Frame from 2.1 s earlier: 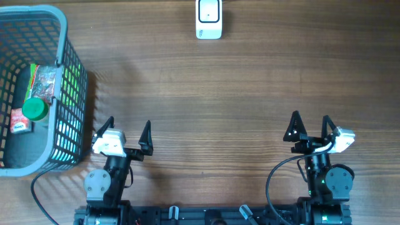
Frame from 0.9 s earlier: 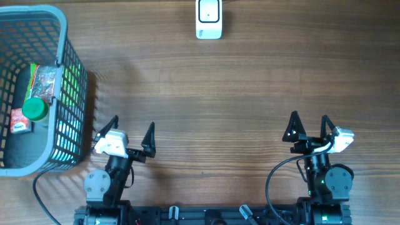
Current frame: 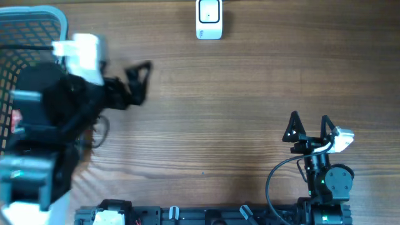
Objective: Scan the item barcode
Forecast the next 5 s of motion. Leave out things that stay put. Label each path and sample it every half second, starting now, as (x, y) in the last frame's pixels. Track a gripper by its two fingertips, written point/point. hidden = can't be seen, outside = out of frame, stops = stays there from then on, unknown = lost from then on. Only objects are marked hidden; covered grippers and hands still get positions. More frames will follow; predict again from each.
green-lidded jar: hidden (36, 111) (36, 111) (37, 112) (18, 77) hidden hidden (223, 99) (239, 103) (242, 104) (242, 104)
robot's left gripper: (107, 60)/(146, 64) (9, 115)/(22, 80) (34, 123)/(46, 95) (41, 127)/(50, 103) (25, 111)/(32, 93) (122, 40)/(142, 28) (200, 78)/(215, 90) (226, 94)/(236, 109) (233, 92)/(245, 118) (69, 43)/(110, 36) (23, 119)/(24, 85)

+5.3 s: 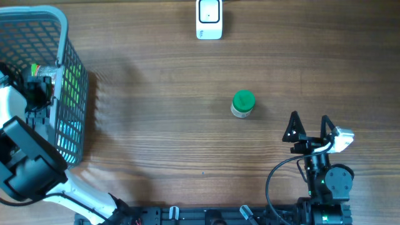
green snack bag: (51, 86) (51, 85) (15, 58) (201, 106) (199, 119) stops
robot's left gripper: (52, 115)/(53, 87) (61, 92)/(61, 92) outside (195, 108)/(195, 108) (200, 90)/(200, 90) (190, 124)/(190, 124) (51, 58)/(84, 28) (23, 109)/(31, 74) (59, 125)/(68, 98) (71, 134)/(71, 134) (12, 82)/(12, 82)

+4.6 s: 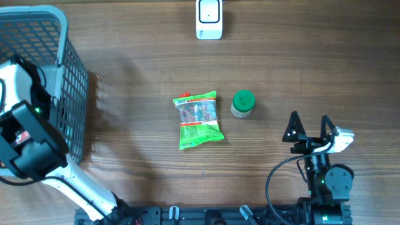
green-lidded jar: (242, 104) (242, 104) (242, 104) (242, 104) (242, 104) (238, 103) (228, 105) (224, 105) stops
teal wipes packet: hidden hidden (123, 41) (251, 43) (281, 86) (287, 104) (276, 110) stops
robot's left gripper: (67, 132)/(67, 132) (8, 68)/(8, 68) (168, 43)/(168, 43) (251, 52)/(251, 52) (284, 89)/(284, 89) (289, 107)/(293, 108) (269, 104)/(278, 105) (251, 71)/(280, 76) (43, 66)/(79, 38) (11, 131)/(13, 109) (23, 135)/(47, 114)

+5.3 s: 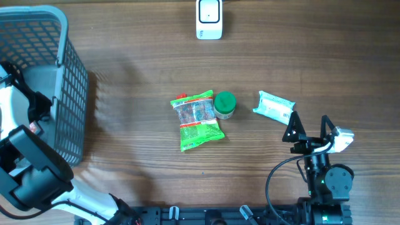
small red tissue pack: (27, 130) (56, 100) (84, 70) (107, 46) hidden hidden hidden hidden (151, 119) stops
robot's left gripper: (21, 131)/(45, 113) (30, 136)/(37, 131) (16, 84)/(16, 84) (136, 75)/(136, 75) (143, 123)/(171, 116) (160, 114)/(160, 114) (143, 95)/(173, 84) (18, 12)/outside outside/(80, 85) outside/(48, 191) outside

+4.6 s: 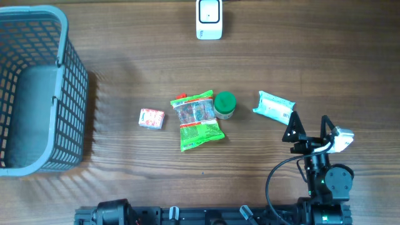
green-lidded jar: (224, 105) (224, 105) (224, 105) (224, 105) (224, 105) (224, 105) (224, 105) (223, 99) (221, 86) hidden hidden
green snack bag: (198, 121) (198, 121) (198, 121) (198, 121) (198, 121) (198, 121) (198, 121) (202, 116) (211, 106) stops
thin red sachet: (189, 114) (189, 114) (189, 114) (189, 114) (189, 114) (189, 114) (189, 114) (191, 112) (197, 109) stops
robot's left gripper: outside outside (66, 120)/(113, 122) (108, 124)/(140, 125) (110, 129)/(141, 129) stops
robot's right gripper: (294, 112)/(323, 116) (294, 112)/(323, 116) (294, 112)/(323, 116) (294, 112)/(322, 116) (272, 120)/(291, 117) (229, 88)/(257, 90) (211, 106)/(239, 99) (217, 113)/(235, 108) (209, 93)/(230, 89) (192, 81)/(212, 79) (188, 7)/(208, 4)

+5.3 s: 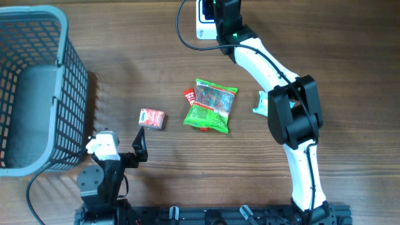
green-lidded jar: hidden hidden hidden (370, 59) (399, 100) stops
teal wipes packet: (274, 108) (274, 108) (274, 108) (274, 108) (274, 108) (274, 109) (238, 94) (201, 18) (195, 5) (207, 13) (202, 14)
robot's right gripper: outside outside (396, 80)/outside (326, 40)/(355, 60) (257, 103)/(281, 105) (269, 105)/(270, 105) (245, 82)/(245, 83) outside outside (210, 7)/(210, 7) (209, 20)/(209, 20)

